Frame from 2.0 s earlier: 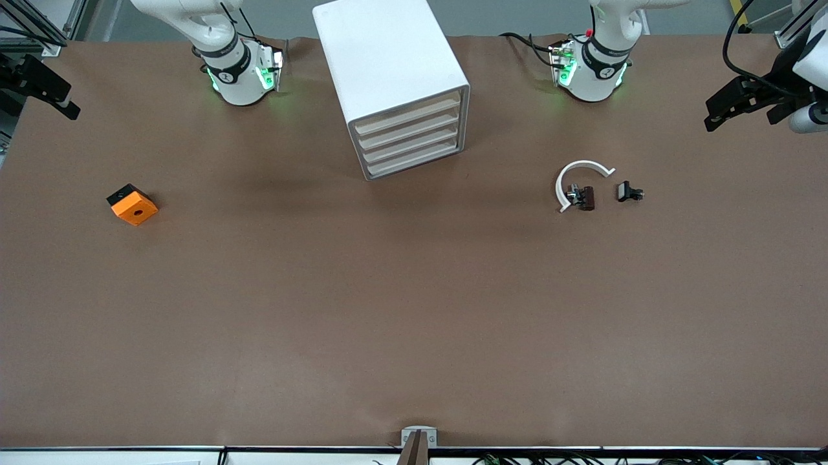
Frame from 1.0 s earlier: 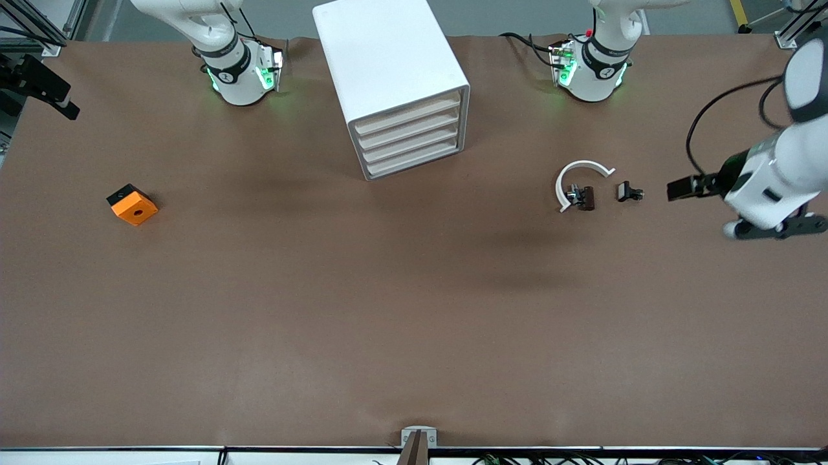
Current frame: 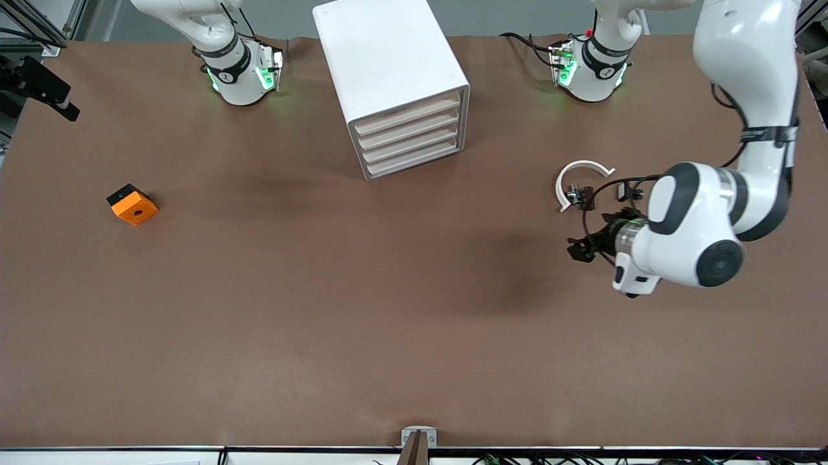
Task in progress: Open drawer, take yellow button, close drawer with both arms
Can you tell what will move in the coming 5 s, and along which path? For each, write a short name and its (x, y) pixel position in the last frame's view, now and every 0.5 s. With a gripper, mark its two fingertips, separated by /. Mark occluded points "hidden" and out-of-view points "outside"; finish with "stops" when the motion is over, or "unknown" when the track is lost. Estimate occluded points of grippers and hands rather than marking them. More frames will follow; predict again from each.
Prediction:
white top drawer: (393, 63) (393, 63) (393, 63) (393, 63) (393, 63) (393, 63) (396, 69) (412, 111) (418, 131) (420, 138) (424, 150)
yellow button with dark body: hidden hidden hidden hidden hidden hidden hidden (413, 134) (420, 156) (423, 166) (430, 183)
robot's left gripper: (572, 241)/(603, 218) (521, 237)/(539, 205) (476, 217)/(484, 184) (447, 169)/(450, 139) (435, 133)/(435, 108) (427, 112)/(427, 98) (427, 105)/(427, 103) (446, 140)/(446, 138) (460, 171)/(461, 158) (494, 210)/(496, 176) (542, 244)/(555, 207)
robot's right gripper: (21, 114)/(76, 117) (19, 113)/(74, 117) (20, 115)/(75, 118) (21, 116)/(76, 119) (24, 125)/(79, 127) (40, 138)/(94, 139) (102, 132)/(151, 141) (213, 99)/(253, 122) (323, 105)/(351, 137) (366, 133)/(392, 165) (375, 153)/(401, 184)

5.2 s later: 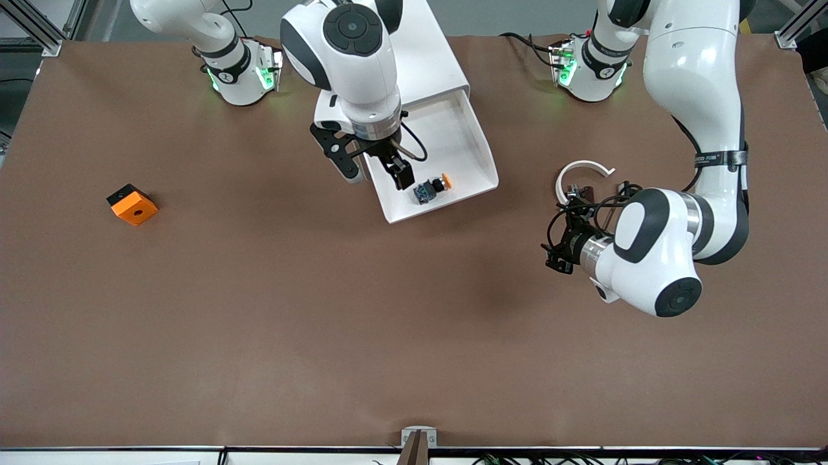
white top drawer: (426, 154) (426, 154) (426, 154) (426, 154) (426, 154) (426, 154) (426, 154) (426, 154) (426, 154) (424, 148) (413, 122)
yellow button with dark body: (432, 189) (432, 189) (432, 189) (432, 189) (432, 189) (431, 186) (430, 181) (334, 157) (177, 202) (121, 251) (124, 265)
robot's left gripper: (545, 244)/(559, 207) (556, 261)/(574, 224) (574, 262)/(607, 233) (572, 256)/(612, 241) (564, 251)/(605, 242) (556, 240)/(597, 235) (551, 239)/(592, 235) (521, 241)/(561, 235) (467, 238)/(505, 233) (439, 212)/(476, 205) (419, 176)/(455, 168)
robot's right gripper: (375, 155)/(401, 186) (385, 176)/(409, 207) (397, 185)/(421, 215) (404, 183)/(428, 213) (410, 181)/(433, 210) (421, 186)/(432, 199) (416, 180)/(427, 193) (316, 160)/(333, 172) (153, 210)/(174, 214) (105, 264)/(126, 263) (124, 272)/(142, 271)

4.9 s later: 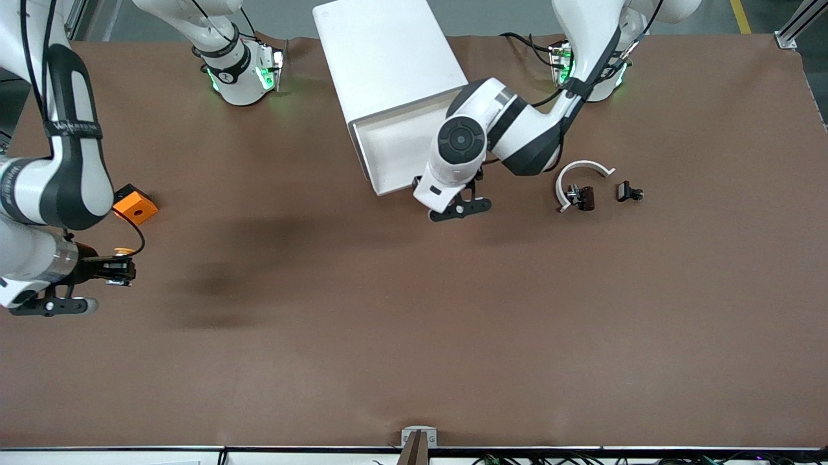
white top drawer: (415, 128) (407, 105) (399, 81) (393, 63) stops
yellow button with dark body: (120, 266) (136, 262) (152, 258) (166, 255) stops
robot's left gripper: (426, 188)/(462, 180) (408, 157)/(443, 149) (396, 139)/(430, 132) (402, 155)/(436, 146) (466, 232)/(502, 216) (557, 264)/(593, 239) (662, 223)/(709, 205) (706, 181)/(762, 175) (686, 133)/(742, 130) (681, 136)/(735, 133) (687, 140)/(740, 136)
robot's right gripper: (113, 275)/(131, 274) (145, 266)/(161, 265) (152, 263)/(167, 263) (155, 261)/(170, 261) (150, 261)/(176, 261) (110, 251)/(148, 251) (93, 217)/(137, 214) (80, 205)/(128, 202) (53, 169)/(105, 167) (26, 155)/(81, 151) (3, 144)/(62, 140)

